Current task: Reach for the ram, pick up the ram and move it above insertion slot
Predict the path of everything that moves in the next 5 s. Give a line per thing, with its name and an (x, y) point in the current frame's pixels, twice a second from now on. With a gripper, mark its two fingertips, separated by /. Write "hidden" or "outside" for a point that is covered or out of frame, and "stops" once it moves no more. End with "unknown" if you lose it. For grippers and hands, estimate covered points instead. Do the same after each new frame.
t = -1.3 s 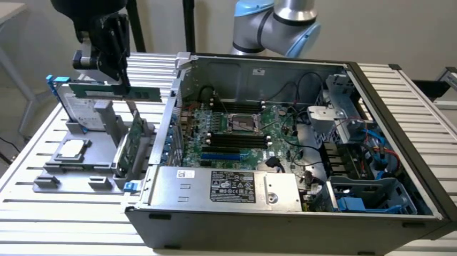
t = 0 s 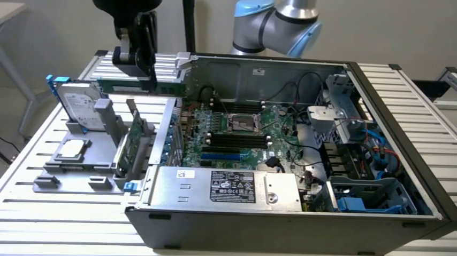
green RAM stick: (141, 87) (152, 86) (163, 84) (174, 82) (184, 79) (193, 76) (202, 73) (212, 72) (222, 72) (232, 72) (242, 72)
gripper: (165, 86)/(165, 87) (175, 84)/(175, 86) (185, 83)/(185, 84) (195, 80)/(195, 82) (204, 78)/(204, 79) (213, 75)/(213, 76) (221, 72)/(221, 73) (229, 69)/(229, 71) (239, 69)/(239, 70) (248, 70)/(249, 71) (257, 72)/(257, 73)

